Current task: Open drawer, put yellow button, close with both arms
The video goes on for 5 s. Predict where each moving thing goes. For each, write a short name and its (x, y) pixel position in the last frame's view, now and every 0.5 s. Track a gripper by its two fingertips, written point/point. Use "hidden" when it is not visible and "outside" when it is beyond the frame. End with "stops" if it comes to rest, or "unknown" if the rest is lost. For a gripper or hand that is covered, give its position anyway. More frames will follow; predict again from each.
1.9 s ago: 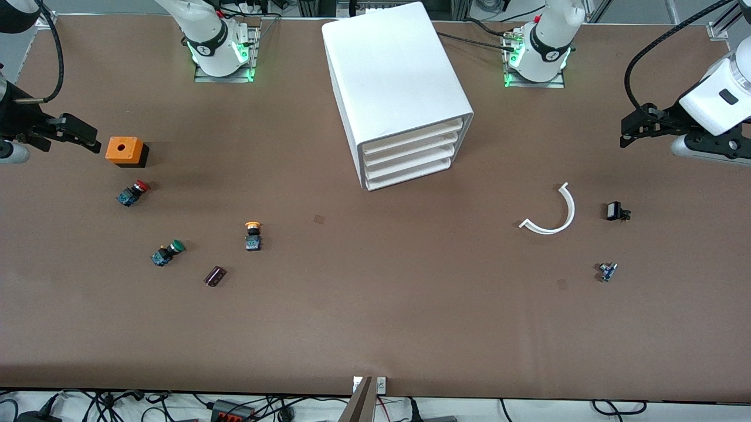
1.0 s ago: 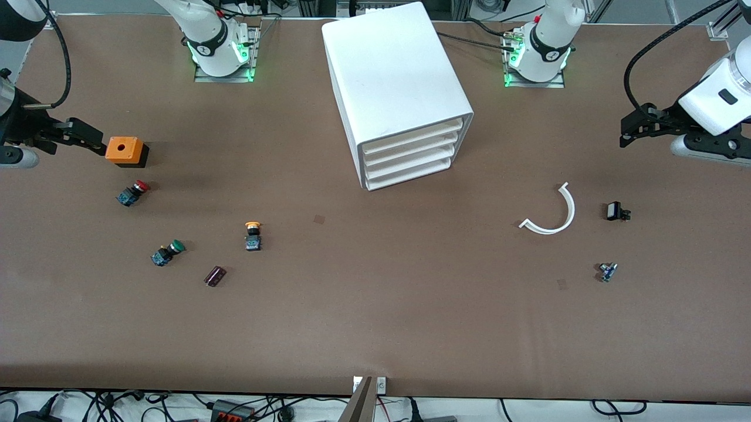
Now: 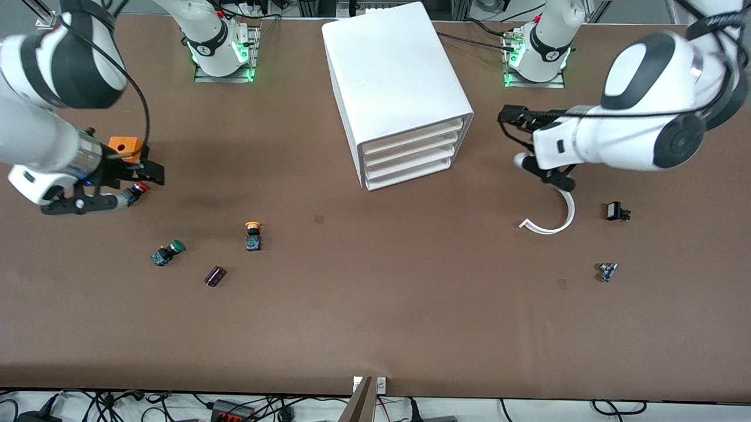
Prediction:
yellow push button: (252, 236) (252, 236) (252, 236) (252, 236) (252, 236) (252, 236) (252, 236) (253, 239) (282, 221) (332, 190) hidden
white drawer: (412, 132) (412, 132) (412, 133) (413, 134) (413, 135) (416, 148) (418, 157) stops
robot's left gripper: (501, 117)/(531, 135) (448, 132)/(462, 153) (437, 128)/(439, 145) (429, 127)/(431, 138) (427, 132)/(428, 135) (433, 159)/(433, 162) (442, 177)/(443, 181) (458, 174)/(464, 190) (485, 184)/(511, 193) (536, 206)/(575, 213) (551, 214)/(592, 218)
robot's right gripper: (118, 184)/(159, 180) (177, 213)/(213, 207) (202, 230)/(235, 223) (225, 239)/(257, 235) (230, 236)/(262, 234) (236, 235)/(262, 233) (243, 235)/(257, 234) (242, 251)/(257, 249) (268, 230)/(285, 225) (329, 189)/(345, 183) (367, 161)/(384, 156)

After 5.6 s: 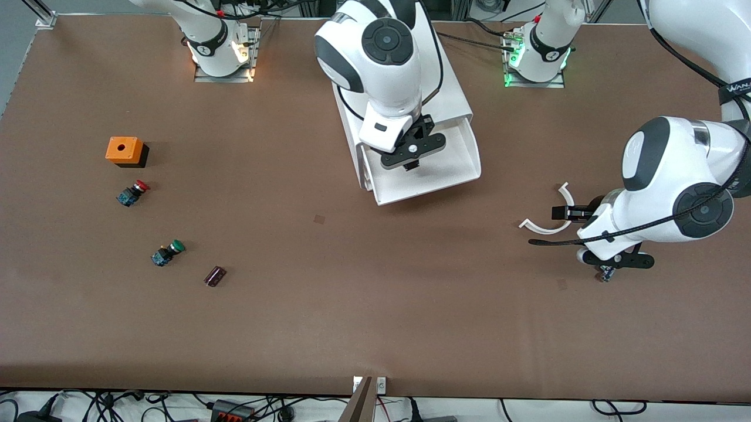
yellow push button: hidden hidden hidden hidden hidden (413, 159) (412, 156) (408, 142) hidden hidden hidden
white drawer: (419, 159) (419, 159) (419, 159) (419, 159) (419, 159) (419, 159) (418, 157) (416, 148) (413, 140) (412, 134) (412, 132)
robot's left gripper: (557, 215)/(597, 217) (557, 215)/(596, 217) (556, 216)/(596, 218) (552, 215)/(592, 217) (522, 218)/(560, 214) (455, 216)/(491, 211) (423, 203)/(457, 197) (413, 176)/(447, 171) (406, 160)/(440, 157) (403, 149)/(436, 146) (410, 157)/(443, 153)
robot's right gripper: (394, 155)/(410, 149) (400, 155)/(415, 150) (401, 160)/(417, 155) (395, 161)/(432, 153) (316, 208)/(358, 206) (192, 239)/(236, 242) (103, 222)/(148, 228) (30, 188)/(78, 194) (29, 168)/(78, 172) (47, 145)/(93, 149) (49, 151)/(95, 153)

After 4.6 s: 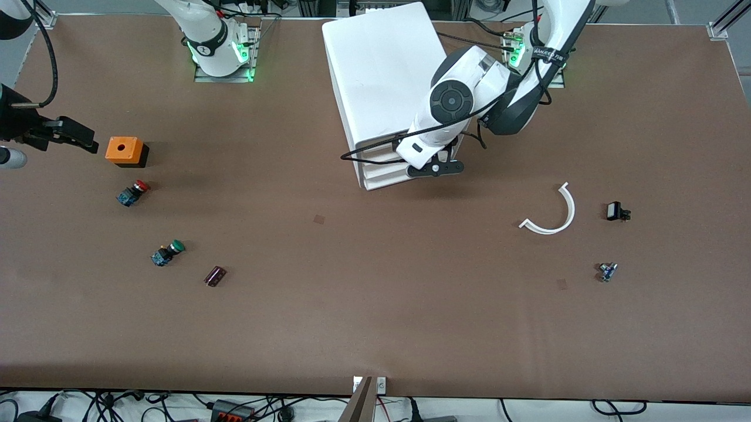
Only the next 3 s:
robot's left gripper: (403, 149)/(436, 146) (419, 165)/(453, 161) (494, 187)/(534, 185) (572, 174)/(616, 177) (626, 167)/(674, 175) (620, 155)/(668, 162) (620, 153)/(667, 160)

